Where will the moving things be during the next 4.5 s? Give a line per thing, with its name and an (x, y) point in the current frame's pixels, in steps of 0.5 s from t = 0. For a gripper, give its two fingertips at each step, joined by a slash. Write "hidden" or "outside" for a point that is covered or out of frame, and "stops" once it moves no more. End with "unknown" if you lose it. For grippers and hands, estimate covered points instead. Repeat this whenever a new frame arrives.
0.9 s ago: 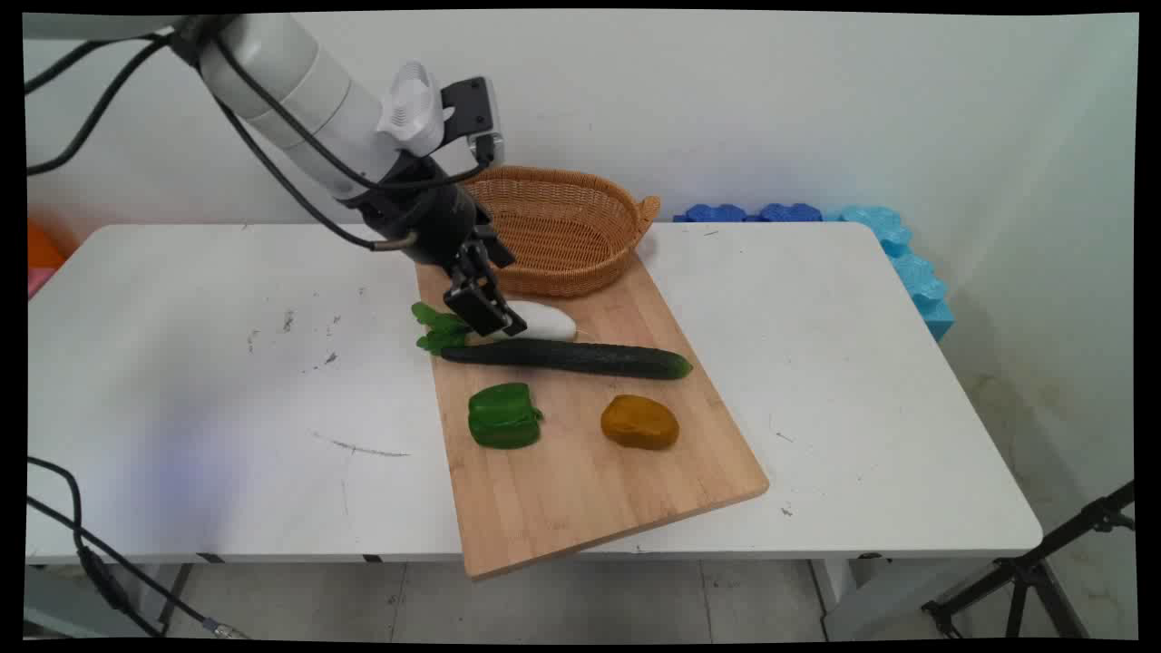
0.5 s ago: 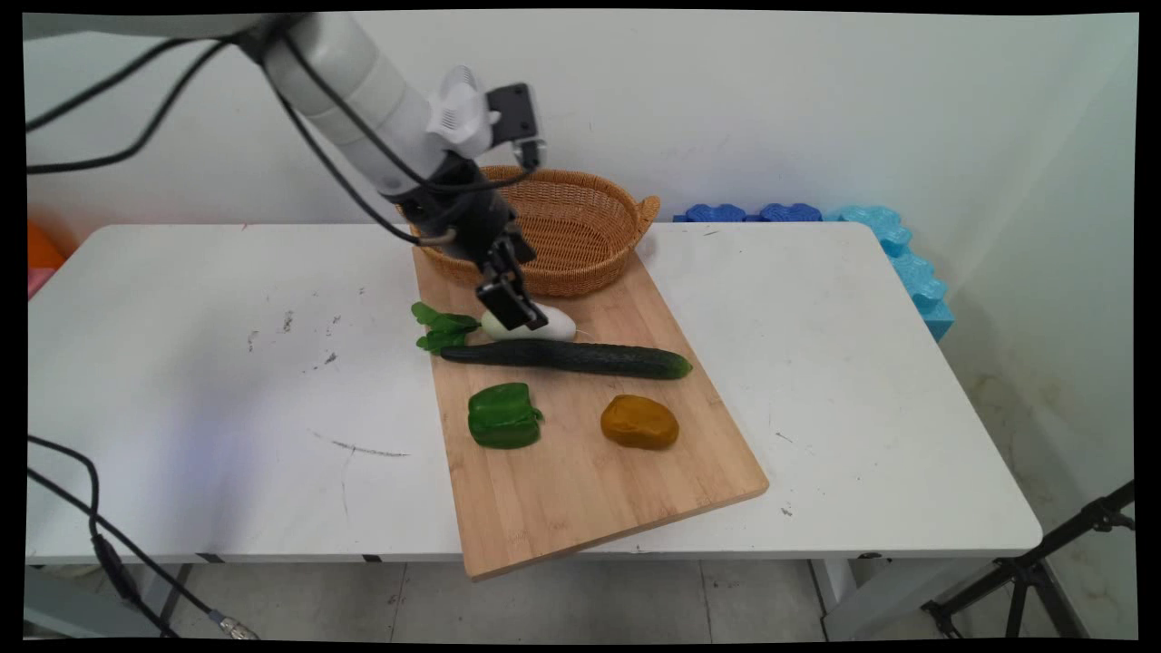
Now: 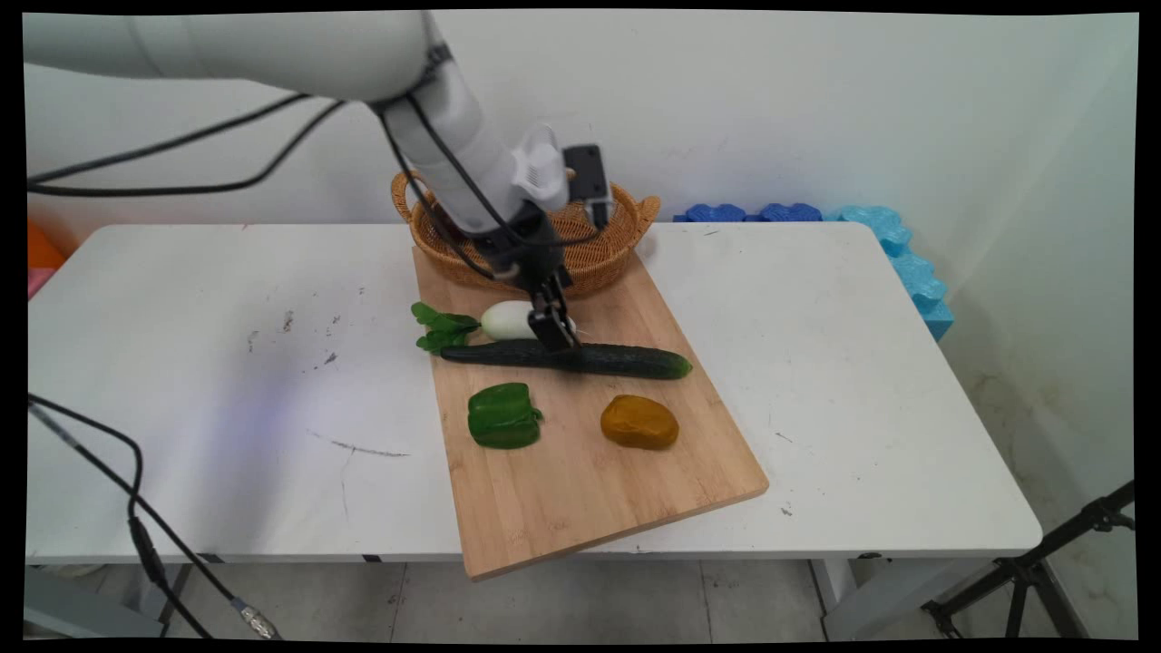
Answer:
dark green cucumber: (568, 359) (568, 359) (568, 358) (567, 347) (558, 305) (554, 245) (565, 176) (573, 164) (575, 187) (575, 205)
black robot gripper: (559, 352)/(575, 341) (594, 378)/(601, 357) (606, 384)/(608, 353) (607, 365)/(607, 346) (599, 323)/(602, 305) (592, 258)/(598, 242) (605, 183)/(610, 167) (611, 166)/(615, 150) (611, 184)/(614, 168) (611, 201)/(613, 185)

